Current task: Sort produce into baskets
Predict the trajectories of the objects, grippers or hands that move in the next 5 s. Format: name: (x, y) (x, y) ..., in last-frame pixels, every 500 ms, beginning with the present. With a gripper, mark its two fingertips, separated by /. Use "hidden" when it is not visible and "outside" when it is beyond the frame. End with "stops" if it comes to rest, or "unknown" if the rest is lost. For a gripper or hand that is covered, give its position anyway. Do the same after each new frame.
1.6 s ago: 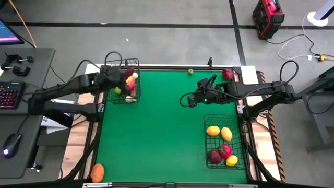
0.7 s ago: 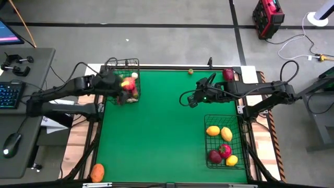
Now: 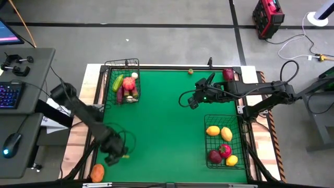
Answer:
orange potato: (98, 173) (97, 174) (100, 170) (113, 144) (133, 120) (139, 134) (131, 140) (131, 139) (131, 139) hidden hidden
robot's left gripper: (104, 151)/(108, 160) (92, 170)/(96, 181) (95, 165)/(97, 176) (119, 141)/(122, 152) (135, 121)/(136, 132) (139, 103)/(143, 113) (137, 111)/(140, 122) (133, 121)/(135, 134) (136, 122)/(138, 136) (135, 129)/(129, 143) (136, 132)/(130, 145)

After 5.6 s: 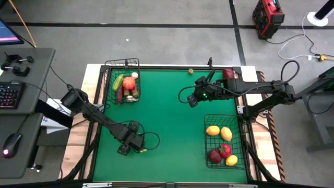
orange potato: hidden (136, 122) (132, 109) (126, 92) (123, 83) (120, 88) stops
robot's left gripper: (134, 134)/(129, 147) (136, 130)/(135, 139) (118, 84)/(123, 91) (114, 77)/(122, 83) (117, 77)/(125, 85) (122, 80)/(133, 87) (131, 72)/(142, 77) (141, 61)/(148, 64) stops
robot's right gripper: (193, 94)/(193, 94) (193, 94)/(193, 94) (192, 92)/(192, 92) (191, 92)/(191, 92) (191, 92)/(191, 92) (191, 92)/(191, 92) (178, 83)/(178, 83) (187, 72)/(189, 72) (187, 71)/(198, 72) (186, 72)/(196, 74) (192, 72)/(195, 73)

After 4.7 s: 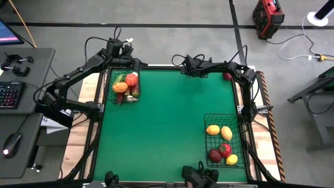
robot's right gripper: (188, 72)/(196, 73) (191, 73)/(193, 73) (186, 79)/(189, 78) (212, 111)/(214, 110) (221, 132)/(225, 131) (213, 132)/(223, 129) (217, 75)/(227, 76) (223, 63)/(234, 63) (219, 70)/(232, 69) (216, 81)/(228, 82) (220, 73)/(231, 77)

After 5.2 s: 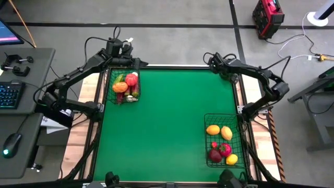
dark red apple: hidden (228, 74) (223, 75) (217, 83) (211, 91) (208, 95) (208, 96) (208, 96) (209, 96) (209, 96) (213, 108)
robot's right gripper: (219, 73)/(229, 78) (230, 67)/(234, 77) (226, 68)/(231, 78) (217, 73)/(225, 81) (206, 85)/(217, 89) (202, 92)/(214, 94) (204, 83)/(215, 83) (203, 90)/(211, 84) (204, 97)/(210, 89) (204, 100)/(211, 92) (204, 95)/(209, 88)

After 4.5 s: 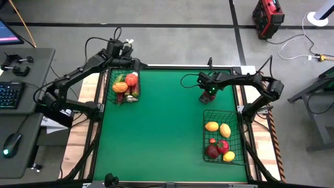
dark red apple: (209, 96) (213, 108) (216, 121) (218, 132) (212, 135) stops
robot's left gripper: (141, 64)/(147, 66) (141, 64)/(148, 65) (140, 62)/(147, 64) (143, 58)/(149, 61) (162, 67)/(162, 73) (159, 90)/(159, 90) (135, 98)/(135, 98) (128, 101)/(128, 101) stops
robot's right gripper: (204, 100)/(211, 92) (204, 95)/(209, 88) (208, 107)/(214, 102) (212, 132)/(220, 125) (209, 125)/(214, 116) (203, 111)/(205, 108) (201, 113)/(201, 112) (200, 118)/(200, 118) (200, 111)/(200, 111) (208, 104)/(208, 104) (206, 108)/(206, 108)

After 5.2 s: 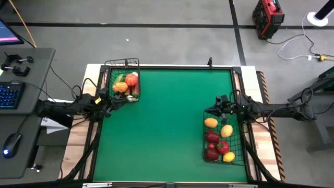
robot's left gripper: (129, 101)/(129, 101) (128, 102)/(128, 102) (130, 103)/(130, 103) (130, 101)/(130, 101) (130, 101)/(130, 101) (130, 101)/(130, 101) (130, 104)/(130, 104) (132, 109)/(132, 109) stops
robot's right gripper: (205, 111)/(205, 111) (211, 110)/(211, 110) (213, 108)/(213, 108) (211, 109)/(211, 109) stops

